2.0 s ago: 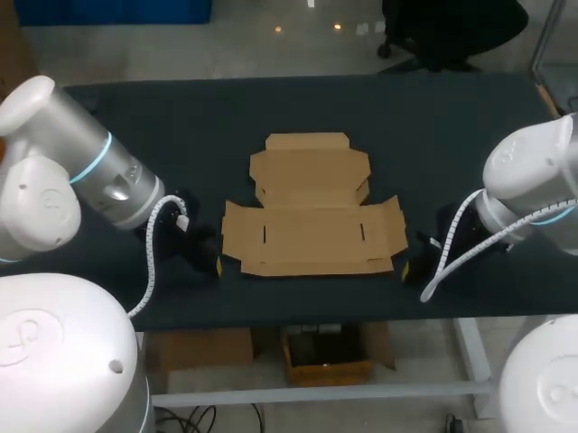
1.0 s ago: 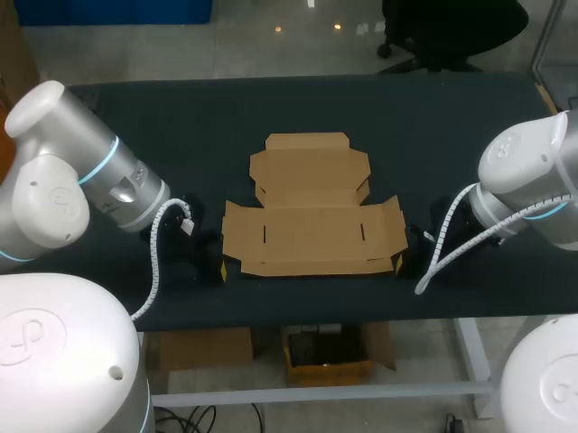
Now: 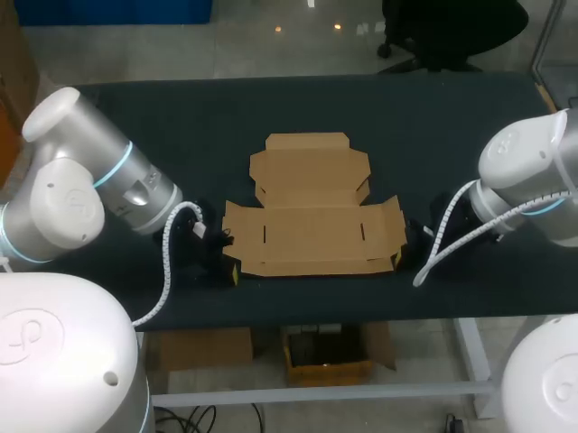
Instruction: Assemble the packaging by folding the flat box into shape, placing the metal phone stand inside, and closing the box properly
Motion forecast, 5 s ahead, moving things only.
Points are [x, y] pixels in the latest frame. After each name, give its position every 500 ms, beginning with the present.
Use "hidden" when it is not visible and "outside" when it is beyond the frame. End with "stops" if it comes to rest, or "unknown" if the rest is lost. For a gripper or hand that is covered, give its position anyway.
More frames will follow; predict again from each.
robot's left gripper: [231, 276] [233, 275] [237, 271] [239, 270] [240, 271] [245, 270] [250, 265] [253, 266] [256, 266] [261, 267] [266, 268]
robot's right gripper: [403, 265] [400, 262] [399, 264] [399, 262] [397, 262] [396, 261] [394, 262] [392, 259] [388, 258] stops

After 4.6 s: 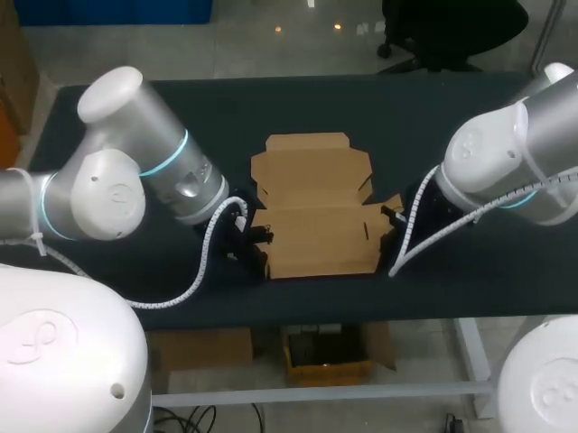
robot's left gripper: [262, 268] [266, 267] [266, 261] [271, 266] [273, 268] [276, 270] [277, 271] [279, 269] [282, 268] [283, 270] [285, 272]
robot's right gripper: [385, 257] [385, 256] [384, 257] [383, 259] [381, 258] [381, 260] [378, 262] [375, 264] [373, 266] [370, 267] [368, 269]

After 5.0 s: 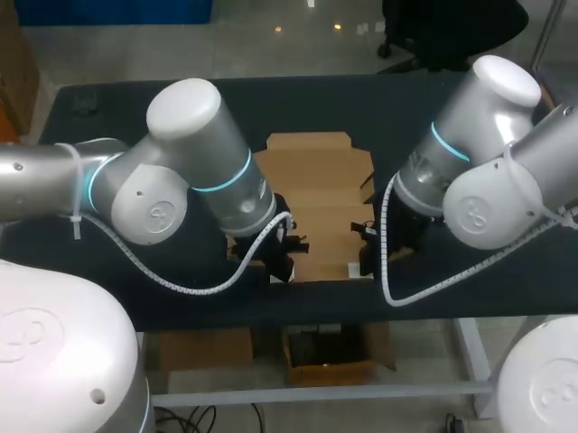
robot's left gripper: [285, 272] [284, 272] [280, 267] [267, 257] [253, 244] [239, 231] [228, 215] [211, 194] [211, 194] [221, 182] [218, 171]
robot's right gripper: [368, 269] [367, 271] [374, 263] [396, 251] [411, 241] [431, 226] [443, 211] [451, 194] [452, 193] [444, 169] [431, 165]

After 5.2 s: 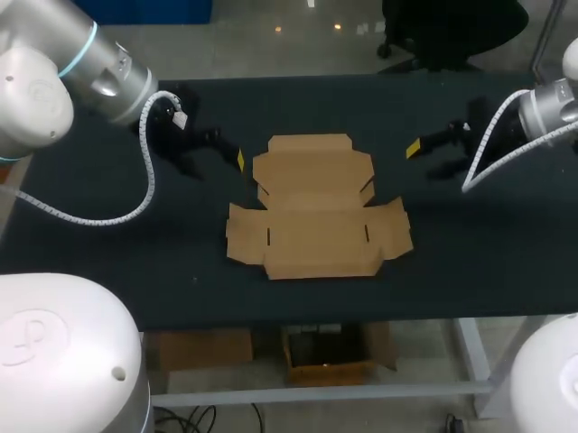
brown cardboard box blank: [317, 211] [317, 211] [317, 211] [317, 211] [317, 211] [317, 211] [317, 211] [315, 210] [316, 204] [317, 194] [318, 190]
robot's left gripper: [219, 167] [217, 159] [215, 156] [211, 156] [208, 157] [205, 158] [202, 160] [199, 163] [201, 164] [208, 154] [207, 155]
robot's right gripper: [425, 164] [413, 164] [402, 168] [393, 167] [388, 168] [380, 170] [372, 168] [365, 169] [368, 162] [371, 150] [376, 146]

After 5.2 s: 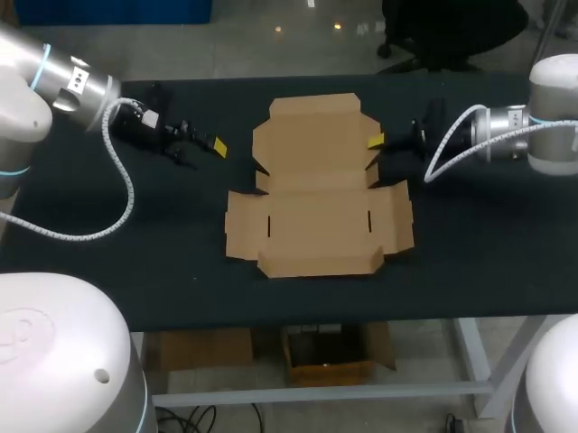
brown cardboard box blank: [318, 190] [313, 182] [312, 176] [306, 168] [303, 161] [301, 157] [300, 156] [300, 154] [300, 152] [303, 150] [307, 137]
robot's left gripper: [207, 154] [215, 144] [225, 134] [241, 125] [256, 122] [266, 120] [270, 119] [270, 118] [270, 117] [272, 114] [275, 103]
robot's right gripper: [376, 146] [371, 136] [371, 131] [367, 123] [364, 119] [363, 116] [361, 115] [361, 114] [361, 113] [368, 108] [392, 110]

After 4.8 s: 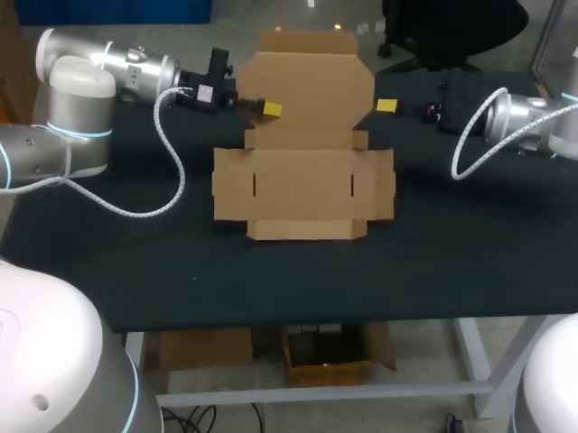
brown cardboard box blank: [305, 142] [310, 130] [314, 122] [315, 120] [315, 119] [315, 119] [318, 117] [322, 115] [324, 112] [325, 109] [328, 105]
robot's left gripper: [274, 107] [279, 97] [283, 88] [284, 86] [284, 86] [284, 86] [286, 83] [290, 82] [291, 82] [292, 78] [296, 76]
robot's right gripper: [384, 106] [400, 115] [409, 133] [408, 143] [398, 143] [368, 149] [378, 168] [365, 183] [349, 190] [345, 192] [348, 196]

